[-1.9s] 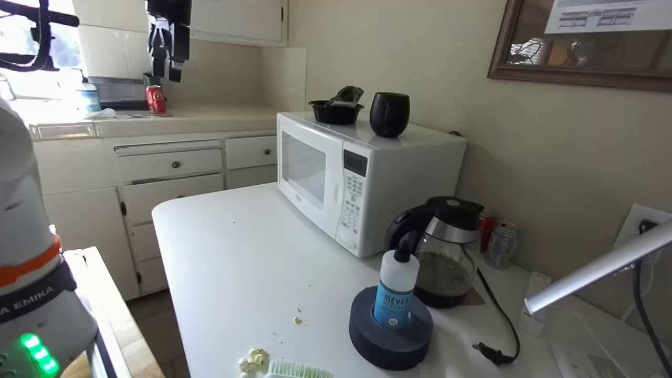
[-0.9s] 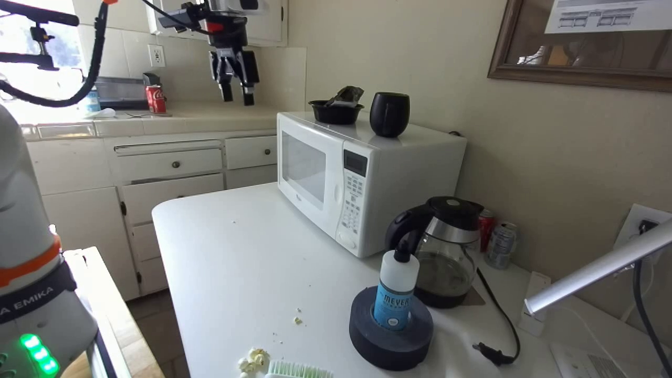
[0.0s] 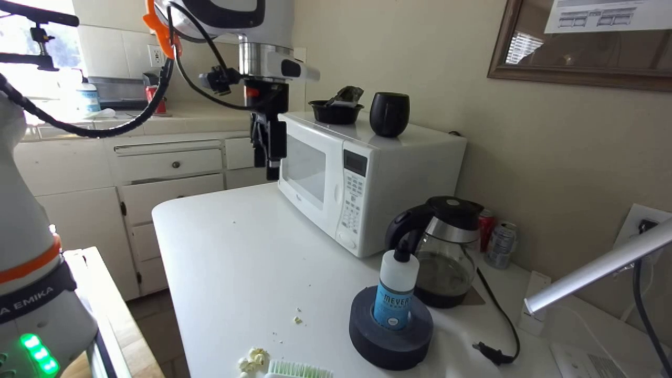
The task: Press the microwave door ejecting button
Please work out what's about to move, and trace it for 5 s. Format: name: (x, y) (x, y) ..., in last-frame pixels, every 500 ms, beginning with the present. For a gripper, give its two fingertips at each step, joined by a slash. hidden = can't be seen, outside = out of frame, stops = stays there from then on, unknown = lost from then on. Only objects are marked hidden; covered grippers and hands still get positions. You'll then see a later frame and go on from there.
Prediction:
gripper: (274, 180)/(261, 168) (276, 187)/(262, 176) (294, 205)/(275, 190) (314, 243)/(295, 222) (315, 257)/(296, 238) (319, 259)/(301, 240) (320, 248)/(310, 238) (318, 240)/(318, 240) (332, 249)/(332, 248) (337, 253)/(337, 253) (339, 245)/(338, 245)

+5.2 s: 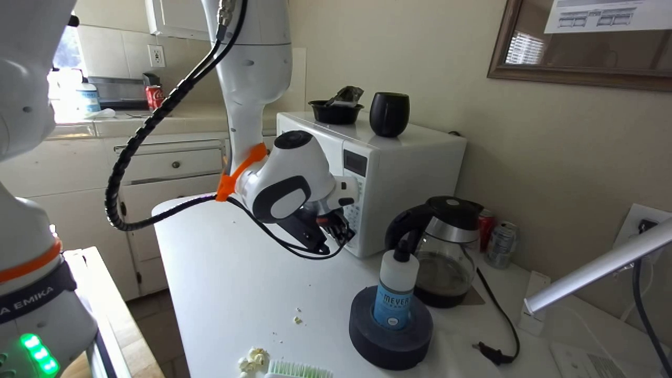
white microwave door: (309, 171) (309, 172) (309, 172) (308, 173) (305, 174) (300, 176) (294, 177) (288, 178) (283, 179) (277, 181) (265, 181)
gripper: (342, 243)/(342, 243) (343, 243)/(343, 243) (345, 242)/(345, 242) (337, 249)/(337, 249) (295, 254)/(295, 254) (264, 216)/(264, 216) (268, 153)/(259, 150) (292, 127)/(263, 121) (311, 146)/(273, 136) (297, 165)/(260, 154) (265, 164)/(229, 150)

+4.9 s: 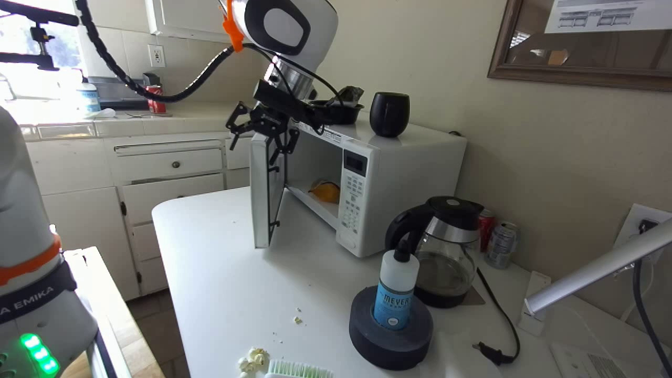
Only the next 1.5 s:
white microwave door: (268, 182) (247, 179) (227, 173) (219, 169)
gripper: (270, 164)/(234, 151) (230, 157)/(193, 137) (224, 134)/(185, 116) (258, 123)/(222, 110)

